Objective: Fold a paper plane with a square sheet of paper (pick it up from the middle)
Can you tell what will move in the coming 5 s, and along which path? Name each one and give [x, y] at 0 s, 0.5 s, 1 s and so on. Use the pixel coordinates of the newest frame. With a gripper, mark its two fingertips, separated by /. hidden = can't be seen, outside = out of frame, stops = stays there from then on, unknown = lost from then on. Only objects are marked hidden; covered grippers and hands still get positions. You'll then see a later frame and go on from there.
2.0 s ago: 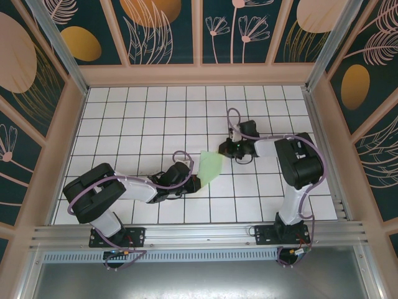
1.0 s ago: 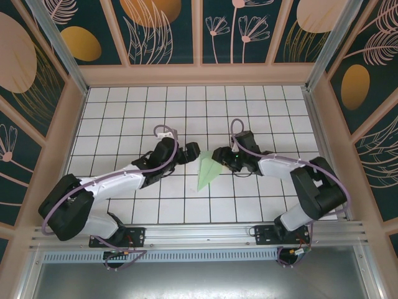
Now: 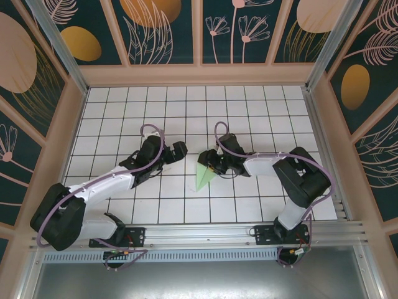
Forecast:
light green folded paper: [207, 168] [204, 156] [202, 145] [197, 138] [188, 136] [179, 134] [172, 135] [169, 142] [165, 149] [167, 154] [174, 160]
robot's left gripper: [165, 153]/[183, 147] [170, 155]/[185, 148] [175, 164]/[188, 156] [186, 158]/[192, 150] [188, 153]/[191, 150] [185, 148]/[186, 147] [154, 145]/[155, 145] [157, 156]/[164, 156] [151, 142]/[172, 138] [123, 157]/[142, 147] [125, 159]/[144, 148]
robot's right gripper: [199, 161]/[206, 165] [201, 166]/[204, 168] [202, 149]/[202, 149] [196, 138]/[196, 138] [191, 142]/[192, 142] [195, 139]/[199, 143] [215, 136]/[227, 141] [220, 138]/[232, 144] [198, 154]/[203, 155] [159, 153]/[162, 153] [168, 163]/[171, 162]

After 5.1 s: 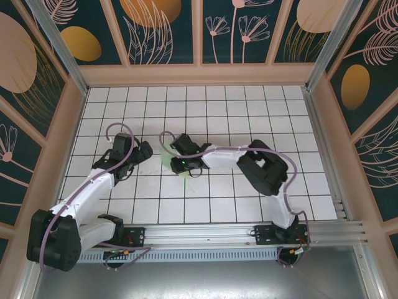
light green folded paper: [175, 161] [183, 164] stops
robot's left gripper: [126, 159]/[146, 149] [143, 160]/[160, 151] [153, 165]/[167, 155] [164, 169]/[177, 160] [169, 174]/[178, 166] [176, 174]/[180, 170] [181, 172]/[184, 168] [183, 172]/[185, 170] stops
robot's right gripper: [175, 167]/[177, 166] [184, 158]/[192, 157] [187, 167]/[193, 167] [190, 166]/[195, 167] [192, 165]/[196, 167] [193, 165]/[197, 167] [193, 165]/[197, 167] [191, 165]/[194, 167] [193, 158]/[203, 158] [188, 181]/[195, 173] [190, 175]/[194, 169]

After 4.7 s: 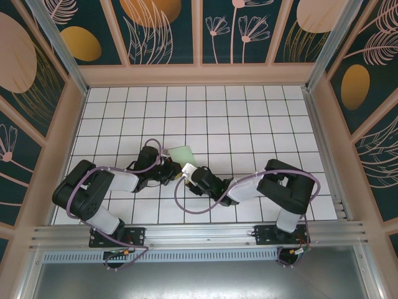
robot's left gripper: [184, 171]/[184, 170] [184, 171]/[184, 170] [176, 160]/[179, 155] [165, 154]/[169, 149] [166, 168]/[170, 163] [175, 170]/[178, 166] [178, 171]/[181, 167] [182, 168]/[185, 164] stops
robot's right gripper: [190, 179]/[195, 172] [190, 174]/[193, 169] [192, 173]/[192, 172] [191, 169]/[191, 169] [188, 170]/[189, 169] [188, 172]/[189, 172] [188, 175]/[188, 175] stops

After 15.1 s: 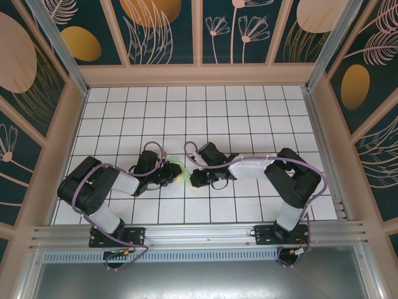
robot's left gripper: [181, 173]/[183, 171] [181, 173]/[183, 171] [181, 173]/[183, 171] [181, 173]/[183, 171] [181, 173]/[183, 171] [181, 173]/[183, 171] [181, 173]/[183, 171] [181, 172]/[183, 170] [178, 163]/[181, 162] [180, 171]/[183, 170] [178, 169]/[180, 169]

